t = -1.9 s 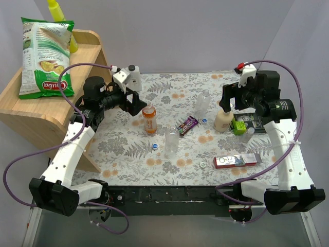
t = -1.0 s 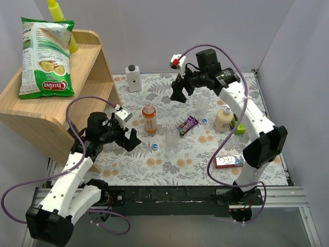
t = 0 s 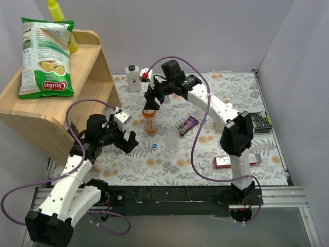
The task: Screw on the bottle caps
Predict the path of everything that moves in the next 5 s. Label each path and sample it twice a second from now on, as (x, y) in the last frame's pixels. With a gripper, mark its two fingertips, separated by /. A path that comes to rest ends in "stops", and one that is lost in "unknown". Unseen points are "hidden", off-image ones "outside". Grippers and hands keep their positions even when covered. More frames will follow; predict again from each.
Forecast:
orange drink bottle: (150, 118) (148, 115) (149, 108) (151, 109) (150, 112) stops
robot's left gripper: (125, 131)/(139, 143) (127, 128)/(140, 139) (134, 112)/(147, 125) (145, 108)/(154, 123) (150, 110)/(157, 125) (152, 111)/(157, 125) (152, 116)/(156, 125) (152, 117)/(156, 125) (152, 119)/(155, 126) (151, 117)/(156, 127) (153, 120)/(156, 125)
robot's right gripper: (144, 108)/(147, 97) (144, 104)/(145, 100) (147, 92)/(148, 87) (149, 93)/(150, 89) (147, 96)/(148, 92) (147, 97)/(148, 93) (154, 97)/(158, 86) (161, 97)/(166, 86) (154, 97)/(155, 94) (152, 98)/(153, 94) (158, 100)/(163, 87)

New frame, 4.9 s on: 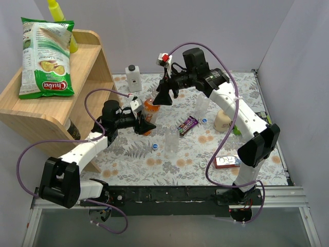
orange drink bottle: (150, 114) (148, 111) (147, 112) (147, 113) (147, 113) (147, 113) (147, 114) (146, 133) (147, 146) (148, 150) (149, 151)
robot's left gripper: (153, 120)/(156, 126) (152, 117)/(155, 122) (151, 119)/(154, 124) (150, 121)/(154, 126) (150, 121)/(153, 126) (150, 121)/(153, 126) (150, 121)/(153, 126) (147, 133)/(149, 140) (150, 148)/(150, 156) (153, 153)/(154, 161) (155, 153)/(155, 161)
robot's right gripper: (153, 102)/(157, 91) (202, 119)/(206, 109) (205, 164)/(202, 153) (203, 167)/(199, 156) (205, 170)/(200, 161) (203, 169)/(200, 162) (203, 169)/(201, 164) (195, 142)/(194, 136) (163, 131)/(161, 124) (159, 139)/(156, 133) (158, 144)/(154, 138)

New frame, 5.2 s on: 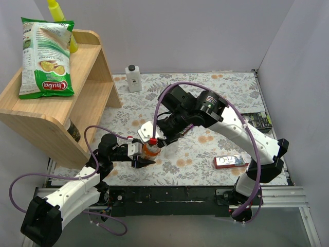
orange drink bottle: (150, 151) (150, 151) (150, 150) (150, 149) (149, 148) (150, 148) (151, 148) (153, 150) (152, 150) (152, 148) (147, 141)
robot's left gripper: (155, 153)/(156, 161) (155, 152)/(156, 160) (154, 151)/(156, 159) (153, 150)/(155, 158) (152, 150)/(154, 157) (152, 148)/(155, 154) (156, 151)/(158, 158) (157, 153)/(157, 161) (157, 154)/(157, 161) (156, 150)/(157, 157) (149, 140)/(152, 146)
robot's right gripper: (157, 146)/(153, 140) (157, 145)/(153, 139) (156, 145)/(153, 139) (155, 143)/(154, 137) (153, 140)/(153, 135) (153, 143)/(154, 128) (174, 149)/(167, 132) (167, 148)/(160, 139) (165, 147)/(159, 143) (163, 143)/(158, 138) (150, 130)/(150, 125)

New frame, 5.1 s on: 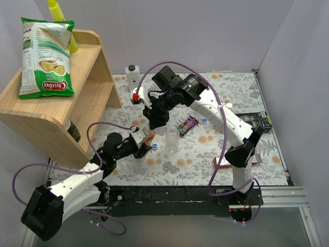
orange drink bottle: (146, 139) (150, 143) (152, 149) (152, 150) (152, 144) (150, 138) (151, 142) (152, 143) (150, 139) (149, 134) (152, 145)
robot's left gripper: (148, 140)/(152, 146) (151, 150)/(152, 157) (152, 152)/(152, 160) (153, 153)/(153, 161) (153, 150)/(154, 157) (147, 139)/(150, 146) (150, 147)/(151, 155) (152, 150)/(152, 158) (151, 145)/(152, 152) (146, 138)/(149, 145) (149, 149)/(149, 157)
robot's right gripper: (150, 129)/(150, 124) (175, 141)/(169, 126) (167, 149)/(157, 139) (164, 150)/(156, 143) (162, 144)/(157, 138) (156, 130)/(156, 124) (178, 146)/(172, 134) (164, 148)/(158, 140) (160, 139)/(157, 132) (155, 131)/(155, 119) (169, 145)/(162, 133)

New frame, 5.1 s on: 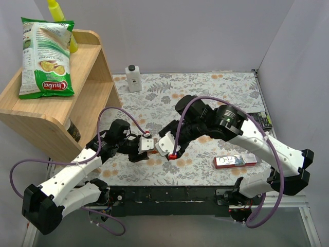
orange drink bottle: (153, 147) (152, 145) (152, 142) (151, 139) (151, 141) (151, 135) (148, 123) (150, 111) (158, 100) (161, 105) (160, 108)
white and green bottle cap: hidden hidden hidden (157, 128) (156, 124) (154, 116) hidden hidden hidden hidden hidden
robot's left gripper: (149, 150)/(149, 158) (150, 151)/(149, 159) (148, 144)/(150, 152) (150, 145)/(153, 152) (154, 144)/(156, 151) (155, 143)/(157, 150) (140, 125)/(153, 139) (125, 137)/(140, 149) (129, 142)/(142, 155) stops
robot's right gripper: (167, 148)/(160, 137) (163, 147)/(158, 141) (156, 133)/(155, 128) (160, 125)/(160, 109) (155, 129)/(153, 117) (151, 124)/(150, 119) (142, 105)/(143, 100) (151, 89)/(153, 84) (155, 90)/(157, 85) (157, 95)/(159, 90) (156, 96)/(160, 90)

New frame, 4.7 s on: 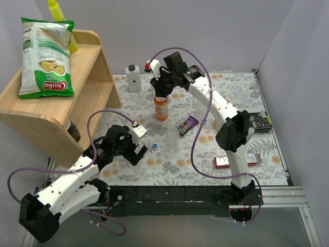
clear plastic bottle: (172, 142) (172, 142) (172, 142) (172, 142) (172, 142) (172, 142) (171, 142) (167, 137) (168, 131) (168, 124) (166, 123)
robot's left gripper: (131, 143)/(143, 156) (131, 143)/(143, 157) (132, 143)/(144, 157) (133, 144)/(144, 159) (134, 144)/(144, 160) (136, 145)/(145, 161) (144, 142)/(152, 159) (159, 136)/(163, 154) (164, 134)/(169, 150) (165, 129)/(171, 145) (168, 127)/(174, 141)
robot's right gripper: (157, 95)/(159, 91) (156, 96)/(160, 89) (153, 99)/(159, 88) (157, 98)/(162, 86) (174, 126)/(177, 110) (170, 135)/(170, 121) (168, 130)/(168, 126) (165, 125)/(165, 120) (163, 118)/(164, 113) (164, 106)/(165, 102) (164, 106)/(165, 102)

